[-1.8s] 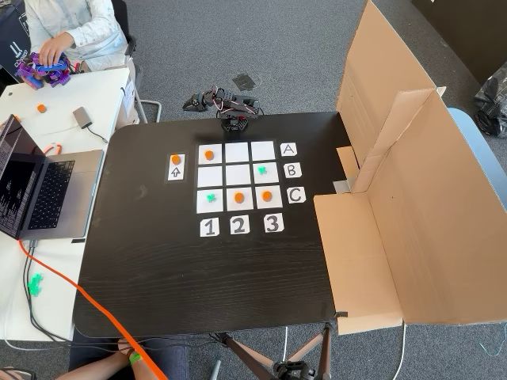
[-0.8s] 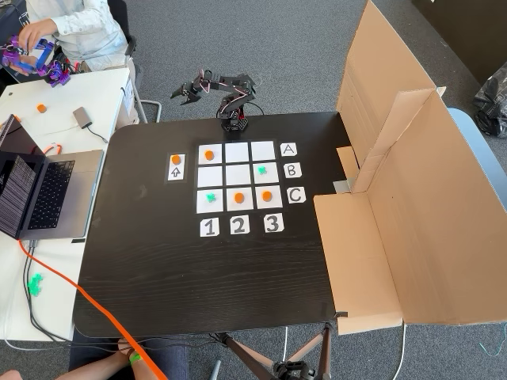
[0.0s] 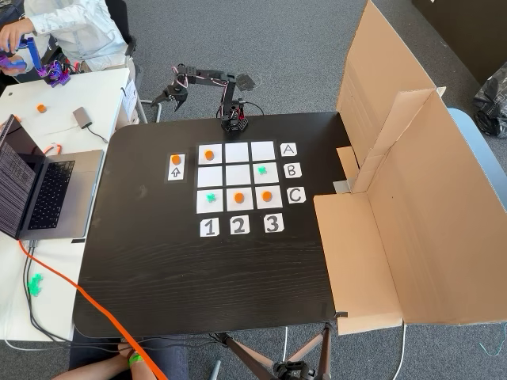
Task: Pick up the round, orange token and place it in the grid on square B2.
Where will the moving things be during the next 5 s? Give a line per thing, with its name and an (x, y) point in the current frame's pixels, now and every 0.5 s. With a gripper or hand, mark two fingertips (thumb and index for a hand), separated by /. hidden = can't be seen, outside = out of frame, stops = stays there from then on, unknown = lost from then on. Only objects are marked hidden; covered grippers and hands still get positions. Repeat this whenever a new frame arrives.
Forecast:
round orange token: (176, 159) (176, 159) (176, 159) (176, 159) (176, 159) (176, 159) (173, 156) (168, 145) (192, 145) (218, 155) (234, 166)
black robot gripper: (151, 106)/(174, 112) (150, 128)/(175, 127) (154, 143)/(178, 140) (158, 159)/(180, 152) (159, 166)/(181, 158) (162, 166)/(180, 158) (167, 160)/(177, 156) (163, 149)/(173, 144) (188, 149)/(194, 144) (217, 161)/(220, 154) (234, 173)/(235, 164)
operator's left hand: (9, 60)/(8, 73) (6, 67)/(4, 82) (7, 74)/(7, 90) (8, 81)/(10, 97) (9, 84)/(11, 101) (8, 86)/(11, 102) (6, 85)/(11, 98) (1, 75)/(4, 89) (11, 74)/(10, 87) (24, 79)/(23, 93) (33, 85)/(34, 99)
operator's right hand: (6, 41)/(0, 47) (4, 51)/(0, 57) (6, 56)/(1, 65) (7, 61)/(2, 73) (8, 64)/(2, 77) (8, 66)/(2, 77) (7, 63)/(2, 73) (8, 52)/(2, 59) (17, 46)/(10, 52) (26, 49)/(17, 54) (31, 54)/(22, 59)

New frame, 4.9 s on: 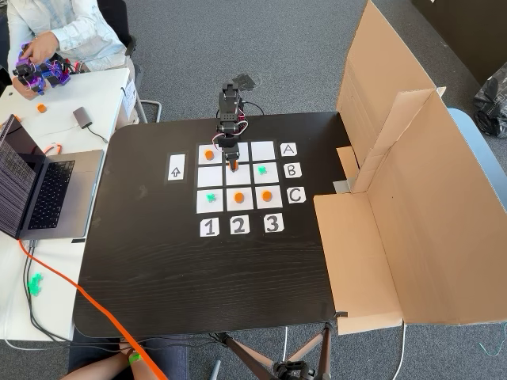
black robot gripper: (234, 172)/(234, 163) (236, 176)/(238, 169) (238, 178)/(238, 170) (214, 151)/(215, 147) (190, 124)/(192, 124) (178, 108)/(180, 110) (182, 109)/(184, 111) stops
operator's left hand: (32, 85)/(33, 98) (37, 88)/(38, 102) (37, 89)/(40, 104) (30, 80)/(32, 95) (22, 71)/(24, 87) (24, 70)/(25, 84) (35, 76)/(34, 87) (49, 68)/(44, 76) outside outside outside
operator's right hand: (30, 53)/(21, 58) (34, 57)/(26, 65) (36, 59)/(27, 66) (37, 55)/(29, 61) (38, 51)/(31, 56) (41, 53)/(34, 57) (45, 57)/(38, 62) (72, 60)/(67, 66) outside (100, 64)/(104, 70) (101, 64)/(104, 70)

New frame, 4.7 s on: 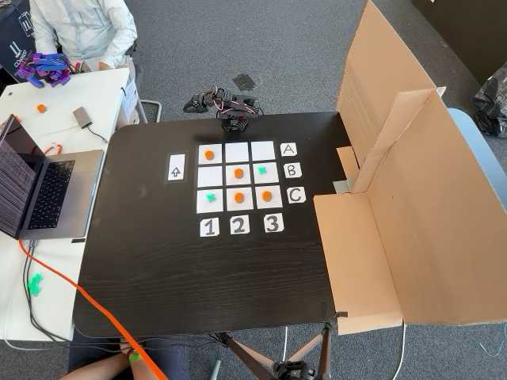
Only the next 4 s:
bystander's left hand: outside outside outside outside outside (42, 376)/(52, 370) (6, 371)/(22, 347) (11, 373)/(18, 337) (16, 363)/(34, 328)

